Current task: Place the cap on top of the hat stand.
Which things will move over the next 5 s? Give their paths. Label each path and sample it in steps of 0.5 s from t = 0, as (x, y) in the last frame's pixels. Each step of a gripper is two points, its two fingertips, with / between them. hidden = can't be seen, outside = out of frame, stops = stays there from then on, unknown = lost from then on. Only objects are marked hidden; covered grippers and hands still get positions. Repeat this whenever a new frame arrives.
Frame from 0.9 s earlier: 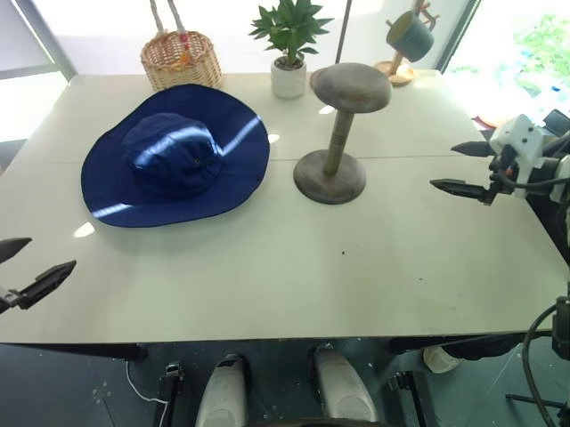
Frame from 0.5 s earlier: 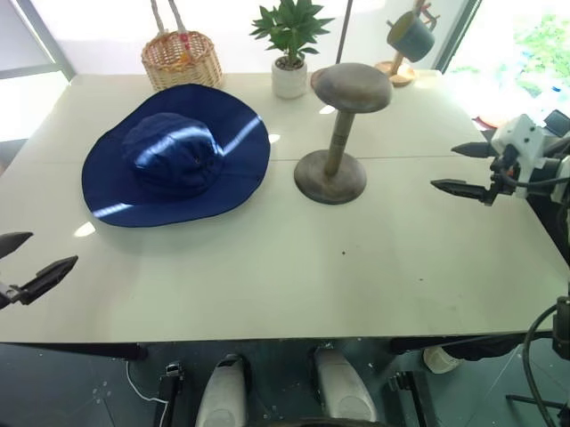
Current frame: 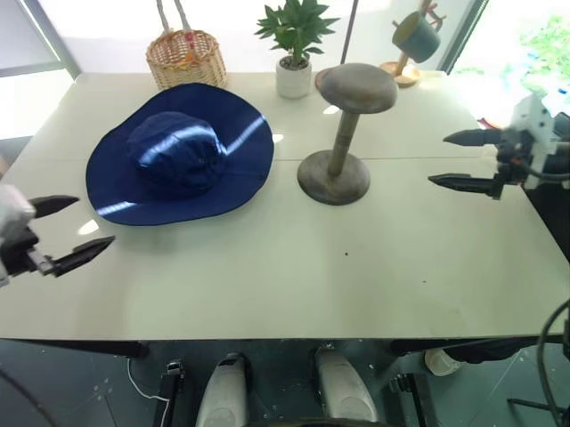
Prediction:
blue wide-brimmed hat: (176, 157) (176, 157) (190, 152) (204, 139) (238, 104) (273, 70) (310, 52) (335, 87) (360, 122) (373, 136) (374, 130)
left gripper: (79, 198)/(116, 238) (178, 199)/(187, 244) (203, 190)/(210, 227) (210, 176)/(215, 193) (233, 125)/(237, 134) (255, 75)/(259, 76) (283, 55)/(286, 52) (299, 100)/(300, 100) (315, 146)/(313, 149) (325, 161)/(319, 171) (338, 143)/(325, 168)
right gripper: (443, 139)/(427, 178) (421, 179)/(413, 230) (429, 180)/(414, 230) (436, 169)/(420, 220) (455, 158)/(433, 209) (473, 147)/(447, 197) (492, 141)/(462, 189) (515, 155)/(482, 199) (538, 169)/(503, 209) (554, 174)/(517, 211) outside

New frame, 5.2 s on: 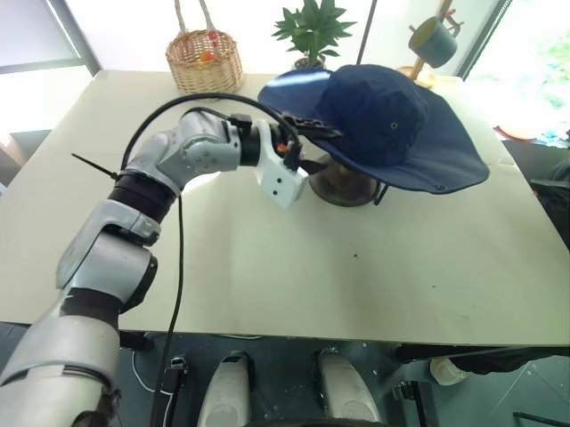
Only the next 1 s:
blue wide-brimmed hat: (374, 127) (371, 127) (363, 132)
left gripper: (344, 135)/(327, 166) (305, 139)/(290, 186) (183, 89)/(195, 129)

